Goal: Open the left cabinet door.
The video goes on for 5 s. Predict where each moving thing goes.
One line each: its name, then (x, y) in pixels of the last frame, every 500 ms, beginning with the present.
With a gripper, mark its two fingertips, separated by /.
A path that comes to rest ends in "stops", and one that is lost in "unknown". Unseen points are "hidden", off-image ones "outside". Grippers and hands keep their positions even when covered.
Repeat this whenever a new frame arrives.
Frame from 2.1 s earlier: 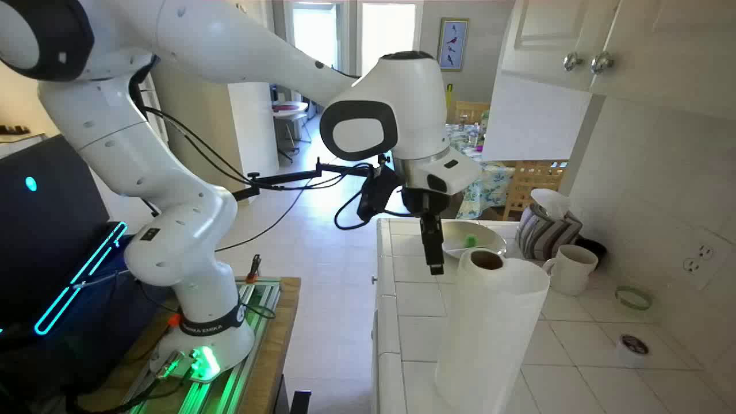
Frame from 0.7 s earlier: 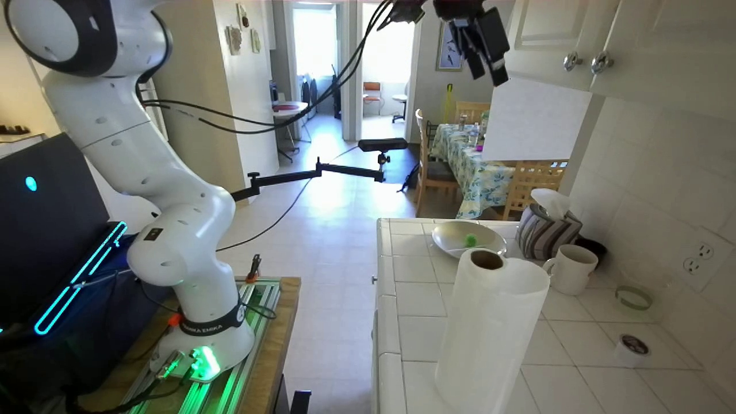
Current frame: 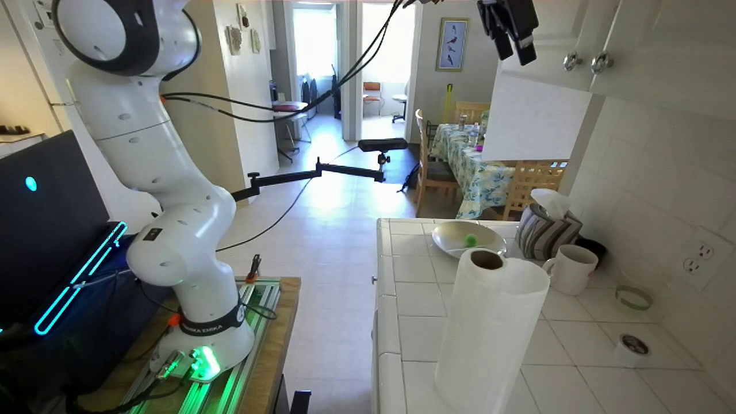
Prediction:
gripper: (530, 62)/(510, 58) (539, 68)/(515, 64) (558, 61)/(536, 58) (574, 63)/(552, 61) (571, 71)/(560, 69) (562, 73)/(561, 72) (561, 71)/(550, 69) (562, 59)/(538, 58) (574, 57)/(552, 56) (582, 64)/(562, 63) (578, 66)/(566, 65)

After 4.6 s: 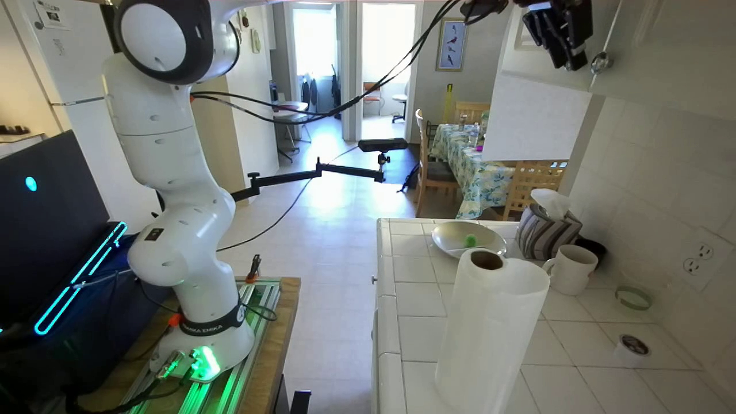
white cabinet door with glass knob: (557, 39) (557, 39) (551, 39) (544, 39) (530, 39) (506, 38) (481, 37) (462, 37) (453, 37) (446, 37) (443, 37)
gripper: (582, 66)/(565, 64) (578, 66)/(566, 65) (569, 66)/(559, 64) (545, 65)/(540, 63) (519, 66)/(519, 62) (476, 64)/(482, 61) (434, 62)/(444, 60) (407, 61)/(419, 58) (393, 60)/(405, 56) (383, 60)/(395, 56) (382, 67)/(398, 61)

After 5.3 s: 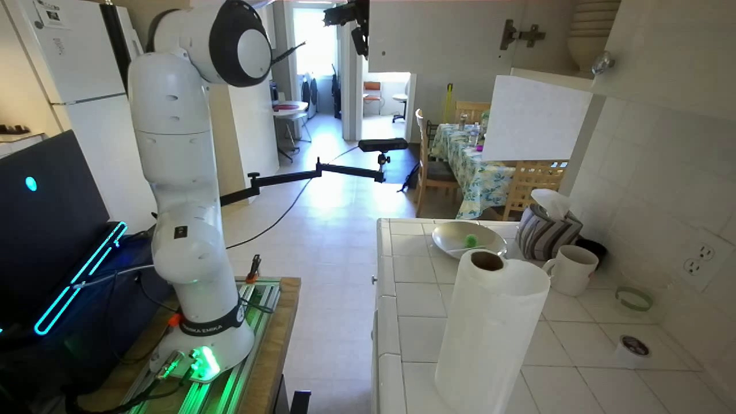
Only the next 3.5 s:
gripper: (378, 69)/(397, 61) (383, 62)/(398, 58) (370, 53)/(380, 53) (351, 46)/(354, 47) (340, 27)/(341, 31) outside/(347, 3) outside (460, 23)/(455, 28)

